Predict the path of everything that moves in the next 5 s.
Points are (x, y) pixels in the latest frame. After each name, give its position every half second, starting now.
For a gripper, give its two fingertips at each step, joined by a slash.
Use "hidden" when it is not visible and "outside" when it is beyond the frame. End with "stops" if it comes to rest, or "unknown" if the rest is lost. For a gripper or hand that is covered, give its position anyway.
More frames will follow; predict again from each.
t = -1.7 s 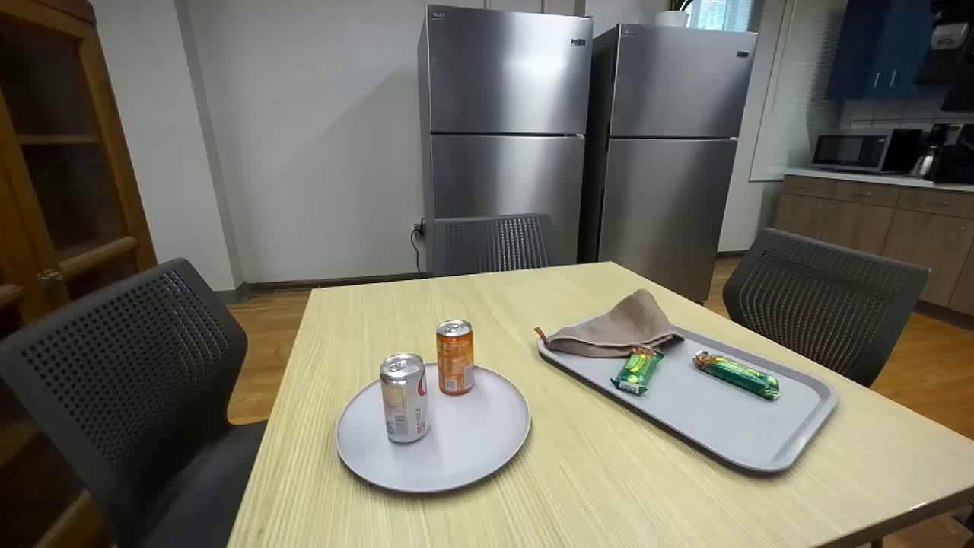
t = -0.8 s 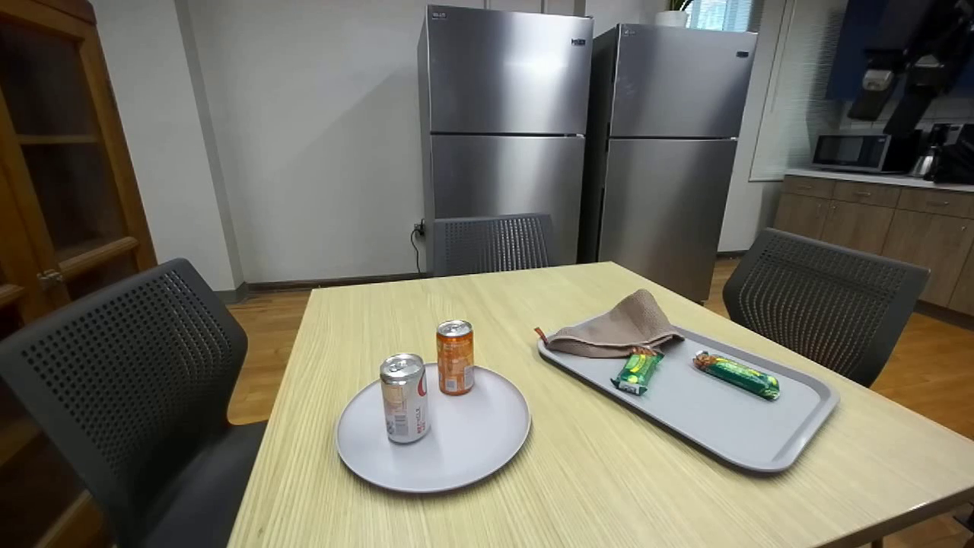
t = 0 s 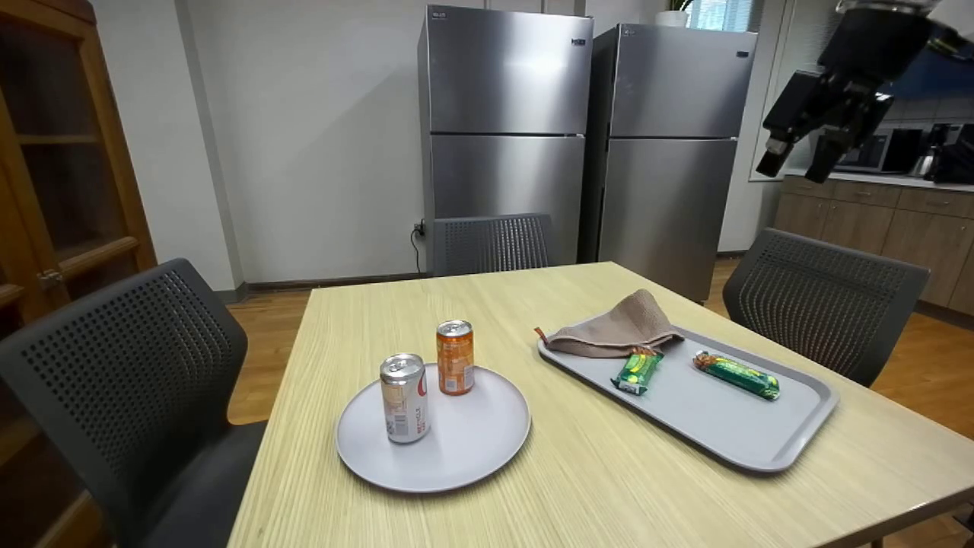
gripper: (811, 179)/(770, 175) (775, 209)/(730, 208) (740, 227)/(693, 228) (720, 241)/(675, 243) (704, 256)/(660, 259) (693, 273)/(650, 276) (681, 286)/(639, 289) (671, 296)/(631, 299) (663, 307)/(624, 310) (662, 313)/(623, 317) (654, 318)/(627, 321)

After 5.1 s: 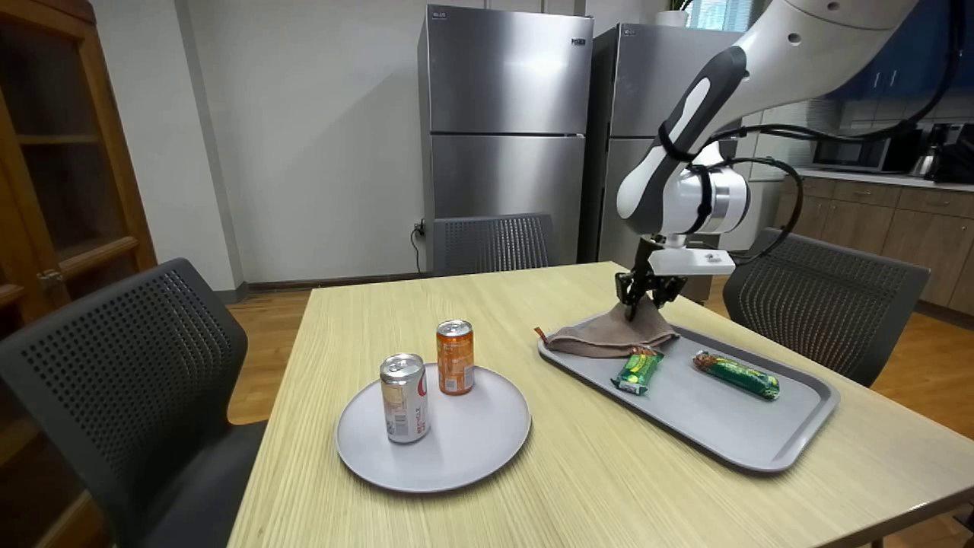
brown cloth: (615, 330) (616, 327) (626, 309) (637, 290) (651, 273) (665, 259) (679, 248) (680, 251) (679, 272) (679, 284) (680, 293)
gripper: (651, 318)/(630, 320) (644, 313)/(640, 314) (643, 280)/(639, 280) (650, 252)/(646, 252) (665, 235)/(661, 235) (680, 221)/(676, 221) (692, 209)/(688, 209) (693, 211)/(689, 211) (694, 236)/(691, 236) (696, 253)/(692, 253) (696, 265)/(692, 265)

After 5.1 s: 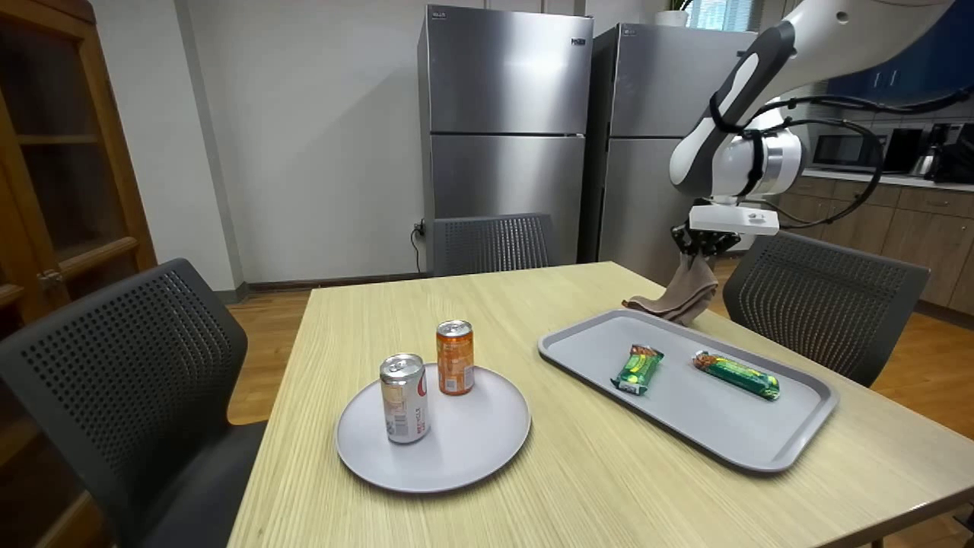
brown cloth: (680, 295) (682, 302) (683, 307) (684, 307) (685, 307) (685, 307) (683, 308) (680, 310) (691, 311) (700, 313) (702, 314)
gripper: (696, 269)/(692, 268) (695, 282)/(691, 282) (693, 296)/(689, 296) (700, 299)/(679, 299) (707, 289)/(665, 289) (705, 285)/(663, 285) (696, 283)/(655, 283) (679, 285)/(639, 284) (663, 278)/(623, 277) (654, 273)/(614, 272) (662, 282)/(621, 282)

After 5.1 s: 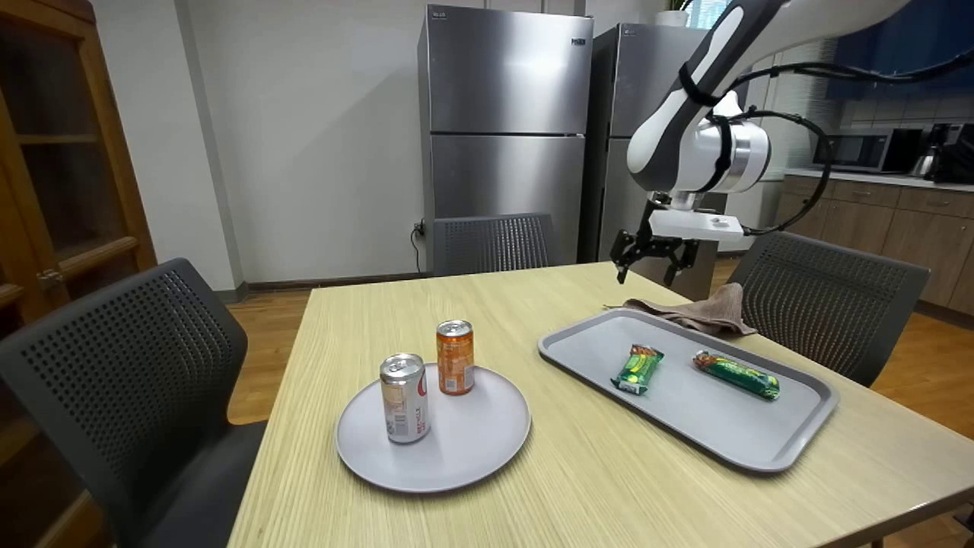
gripper: (665, 284)/(623, 284) (682, 294)/(637, 294) (699, 312)/(650, 312) (697, 335)/(645, 336) (693, 350)/(637, 348) (697, 363)/(640, 360) (687, 363)/(630, 358) (671, 359)/(618, 354) (661, 362)/(609, 357) (656, 367)/(609, 363) (641, 370)/(619, 368)

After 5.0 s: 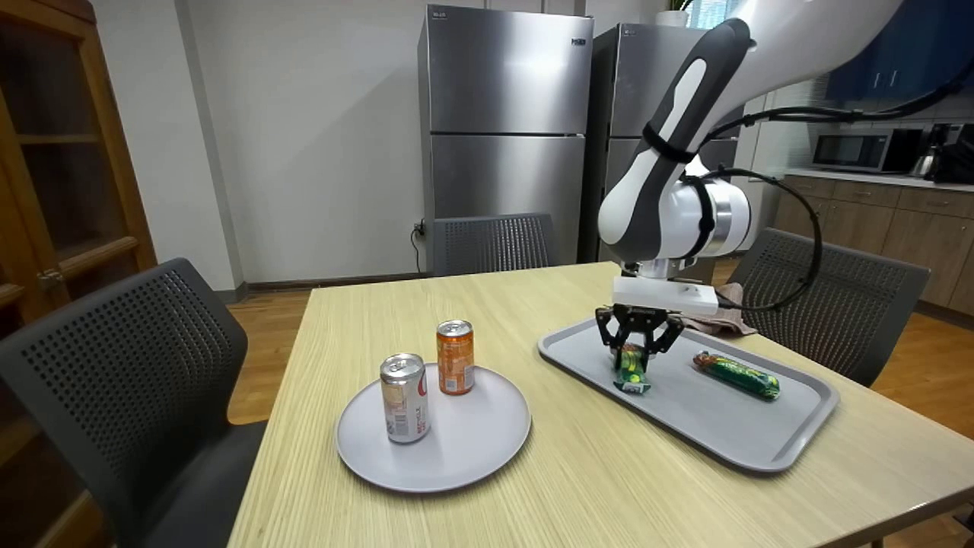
green snack bar: (632, 368) (625, 352) (620, 343) (618, 356) (618, 393) (618, 428) (625, 457) (621, 467) (615, 473) stops
gripper: (641, 370)/(619, 368) (634, 357)/(612, 355) (625, 339)/(602, 339) (623, 351)/(600, 354) (621, 386)/(598, 393) (621, 416)/(598, 427) (626, 443)/(605, 458) (626, 444)/(596, 464) (635, 408)/(586, 435) (657, 374)/(609, 392) (683, 351)/(638, 365)

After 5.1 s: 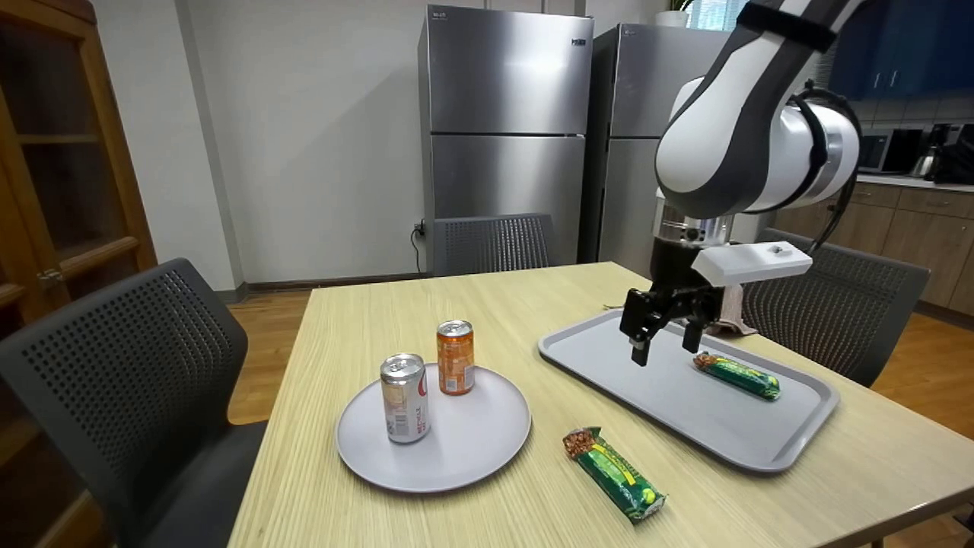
green snack bar: (737, 374) (737, 374) (737, 374) (737, 374) (737, 374) (737, 374) (737, 374) (734, 372) (725, 365) (711, 357) (697, 348)
gripper: (686, 350)/(642, 364) (716, 343)/(679, 357) (741, 340)/(708, 354) (746, 347)/(714, 361) (738, 353)/(709, 368) (738, 357)/(709, 373) (733, 364)/(712, 377) (726, 366)/(715, 373) (714, 351)/(702, 358) (705, 342)/(693, 350) (686, 338)/(675, 346)

